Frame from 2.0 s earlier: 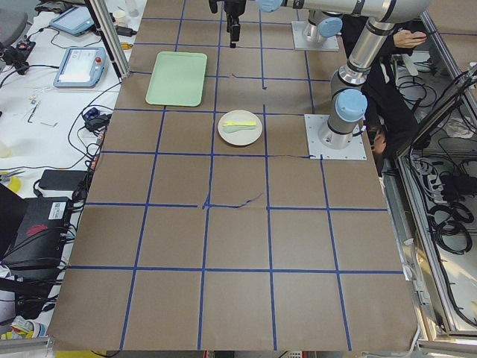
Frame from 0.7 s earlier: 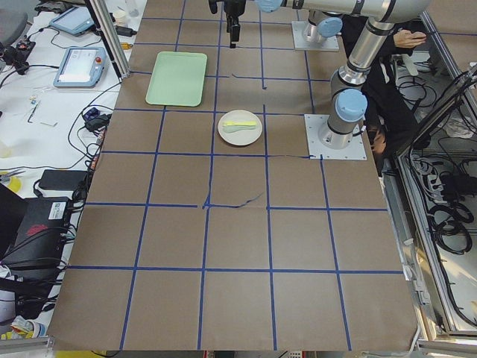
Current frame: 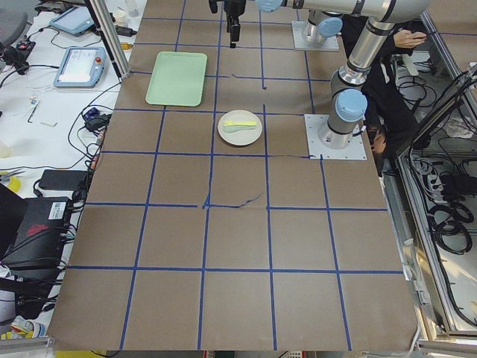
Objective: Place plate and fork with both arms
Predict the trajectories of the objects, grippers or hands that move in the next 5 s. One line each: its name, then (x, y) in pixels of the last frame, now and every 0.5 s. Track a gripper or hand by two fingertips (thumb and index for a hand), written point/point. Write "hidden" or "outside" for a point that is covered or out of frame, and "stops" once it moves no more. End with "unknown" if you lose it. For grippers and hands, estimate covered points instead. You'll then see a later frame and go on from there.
round white plate: (240, 128) (240, 128) (240, 128) (240, 128) (240, 128) (237, 126) (231, 123) (209, 99) (189, 80) (180, 75) (180, 75)
yellow plastic fork: (239, 124) (239, 124) (239, 124) (239, 124) (239, 124) (237, 123) (231, 120) (210, 96) hidden hidden hidden
pale green spoon: (238, 129) (238, 129) (238, 129) (238, 129) (238, 129) (236, 128) (230, 125) hidden hidden hidden hidden
right gripper: (233, 48)/(233, 45) (232, 60)/(233, 57) (232, 73)/(232, 70) (234, 100)/(234, 95) (238, 132)/(238, 127) (237, 147)/(237, 142) (231, 140)/(231, 137) (209, 117)/(209, 115) (186, 100)/(186, 97) (174, 95)/(174, 91) (175, 91)/(175, 87)
human hand on the left: (417, 34)/(426, 39) (417, 34)/(426, 39) (417, 34)/(426, 39) (417, 34)/(426, 39) (417, 34)/(426, 39) (417, 34)/(426, 39) (417, 35)/(426, 39) (417, 36)/(426, 40) (418, 41)/(427, 46) (419, 51)/(428, 58) (414, 70)/(423, 79)
human hand on the right: (419, 32)/(426, 35) (419, 32)/(426, 35) (419, 32)/(426, 35) (419, 32)/(426, 35) (419, 32)/(426, 35) (419, 32)/(426, 35) (419, 33)/(426, 36) (419, 33)/(426, 36) (419, 39)/(426, 42) (419, 48)/(425, 52) (419, 59)/(423, 64)

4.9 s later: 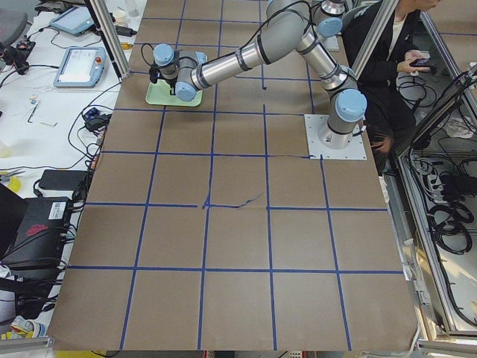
right gripper: (173, 95)/(174, 89) (179, 83)/(179, 79) (193, 70)/(193, 66) (221, 53)/(221, 49) (226, 53)/(227, 49) (231, 52)/(232, 49) stops
left gripper: outside outside outside outside outside (175, 57)/(176, 54) (177, 61)/(178, 58) (181, 68)/(181, 65) (184, 74)/(184, 71) stops
human hand on the left: (417, 60)/(429, 69) (405, 95)/(408, 105) (397, 121)/(394, 132) (398, 125)/(395, 135) (404, 127)/(401, 137) (409, 128)/(408, 138) (421, 125)/(423, 135) (438, 119)/(443, 129) (449, 114)/(457, 125) outside outside
human hand on the right: (419, 54)/(424, 58) (419, 71)/(422, 78) (429, 71)/(432, 76) (461, 37)/(468, 28) outside outside outside outside outside outside outside

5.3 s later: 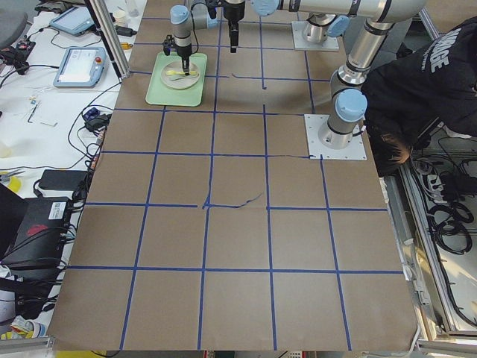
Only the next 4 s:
yellow plastic fork: (180, 73) (182, 67) (183, 60) stops
left gripper: (187, 75)/(187, 72) (188, 69)/(188, 66) (189, 63)/(189, 60) (190, 59)/(190, 56) (192, 59)/(192, 56) outside outside outside outside
human hand on the left: outside outside outside outside (465, 72)/(473, 80) (448, 61)/(455, 69) (431, 49)/(437, 58) (417, 39)/(421, 48) (416, 37)/(422, 43)

